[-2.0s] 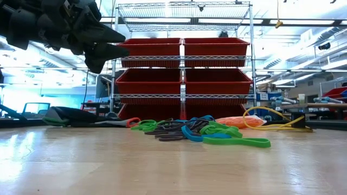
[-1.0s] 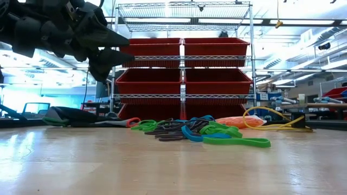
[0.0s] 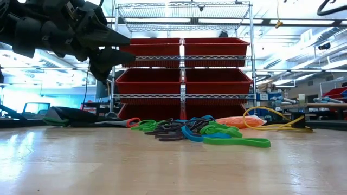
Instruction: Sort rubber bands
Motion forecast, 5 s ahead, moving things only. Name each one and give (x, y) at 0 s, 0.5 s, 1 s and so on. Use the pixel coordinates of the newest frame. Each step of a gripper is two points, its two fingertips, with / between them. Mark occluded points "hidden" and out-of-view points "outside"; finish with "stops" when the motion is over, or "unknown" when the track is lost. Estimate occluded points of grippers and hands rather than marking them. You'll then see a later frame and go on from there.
clear plastic zip bag: hidden hidden (285, 35) (215, 27) (196, 25) (198, 27) (198, 33) (197, 32) (194, 32) (190, 33) (187, 34)
robot's left gripper: (135, 57)/(130, 41) (135, 54)/(130, 39) (136, 23)/outside (159, 14)/outside (180, 14)/outside (180, 39)/(180, 17) (176, 37)/(176, 14) (173, 27)/(172, 6) (172, 30)/(171, 9) (171, 34)/(171, 14) (172, 42)/(173, 22)
robot's right gripper: outside outside (273, 43)/(273, 43) (191, 19)/(191, 19) (184, 24)/(184, 24) (185, 23)/(185, 23) (189, 24)/(189, 24) (189, 20)/(189, 20) (185, 19)/(185, 19) (182, 20)/(182, 20) (177, 22)/(177, 22)

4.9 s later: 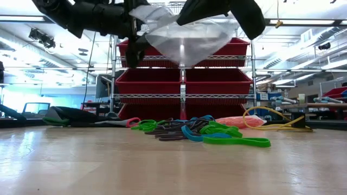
clear plastic zip bag: (187, 34) (185, 34) (186, 31) (186, 31) (186, 31) (184, 33) (185, 34) (188, 41) (180, 64) (168, 88) (150, 87)
robot's left gripper: (172, 39)/(172, 19) (172, 44)/(173, 24) (167, 26)/(166, 6) (165, 16)/outside (163, 19)/outside (159, 26)/(157, 4) (159, 8)/(159, 7) (160, 7)/(160, 7) (150, 26)/(150, 26) (136, 70)/(136, 69) (136, 57)/(136, 57)
robot's right gripper: (178, 22)/(178, 22) (178, 21)/(178, 21) (179, 19)/(179, 19) (181, 18)/(181, 18) (182, 17)/(182, 17) (180, 23)/(180, 23) (179, 22)/(179, 22) (183, 31)/(185, 28) (191, 41)/(196, 39) (171, 49)/(178, 50) (151, 65)/(161, 68)

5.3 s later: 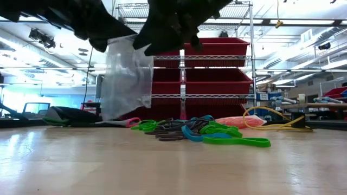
clear plastic zip bag: (127, 76) (137, 89) (155, 74) (130, 73) (137, 71) (144, 68) (147, 66) (142, 64) (139, 64) (142, 64) (144, 64)
robot's left gripper: (137, 36)/(137, 36) (130, 47)/(130, 47) (127, 44)/(127, 44) (131, 29)/(131, 29) (127, 33)/(127, 33) (127, 30)/(127, 30) (130, 25)/(130, 25) (131, 20)/(131, 20) stops
robot's right gripper: (134, 46)/(144, 53) (135, 50)/(142, 55) (131, 33)/(137, 40) (129, 29)/(133, 34) (133, 35)/(133, 36) (144, 31)/(144, 31) (135, 17)/(141, 24) (133, 18)/(140, 28) (137, 24)/(138, 24) (135, 21)/(141, 28) (132, 18)/(142, 32)

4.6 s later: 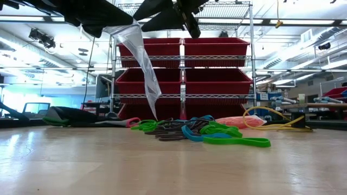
clear plastic zip bag: (143, 64) (144, 64) (145, 63) (143, 65) (140, 67) (144, 66) (145, 65) (140, 66) (140, 69) (144, 80) (146, 77)
robot's left gripper: (132, 19)/(132, 19) (132, 19)/(132, 19) (132, 19)/(132, 19) (132, 19)/(132, 19) (131, 19)/(131, 19) (131, 18)/(131, 18) (131, 17)/(131, 17) (131, 17)/(131, 17) (132, 20)/(132, 19) (132, 31)/(130, 25) (134, 25)/(137, 12)
robot's right gripper: (134, 20)/(142, 29) (132, 18)/(141, 31) (134, 25)/(138, 30) (136, 27)/(138, 30) (131, 23)/(142, 39) (129, 21)/(142, 41) (137, 36)/(148, 48) (141, 40)/(142, 41) (142, 41)/(142, 41) (143, 42)/(143, 42) (145, 37)/(145, 37)

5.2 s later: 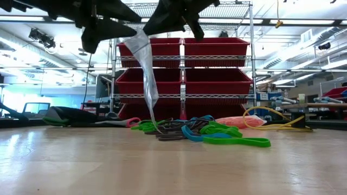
clear plastic zip bag: (146, 76) (136, 86) (128, 95) (126, 99) (126, 102) (125, 102) (125, 102) (125, 102) stops
robot's left gripper: (138, 32)/(141, 19) (139, 48)/(143, 39) (137, 54)/(138, 51) (130, 67)/(130, 67) (127, 71)/(127, 71) (127, 71)/(127, 71) (127, 71)/(127, 71) (127, 71)/(127, 71) (130, 56)/(131, 53) (102, 66)/(99, 60) (109, 85)/(107, 82)
robot's right gripper: (145, 33)/(145, 33) (145, 32)/(145, 32) (151, 38)/(151, 38) (162, 52)/(162, 52) (147, 59)/(147, 60) (145, 61)/(147, 64) (134, 90)/(138, 92) (134, 94)/(136, 95) stops

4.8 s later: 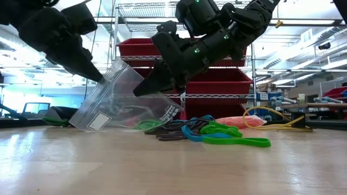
robot's left gripper: (104, 81)/(101, 78) (115, 84)/(113, 81) (114, 87)/(112, 85) (120, 98)/(119, 97) (111, 82)/(109, 80) (108, 78)/(107, 76) (112, 83)/(111, 81) (115, 84)/(114, 82) (118, 98)/(117, 97) (125, 98)/(123, 97) (127, 101)/(127, 101)

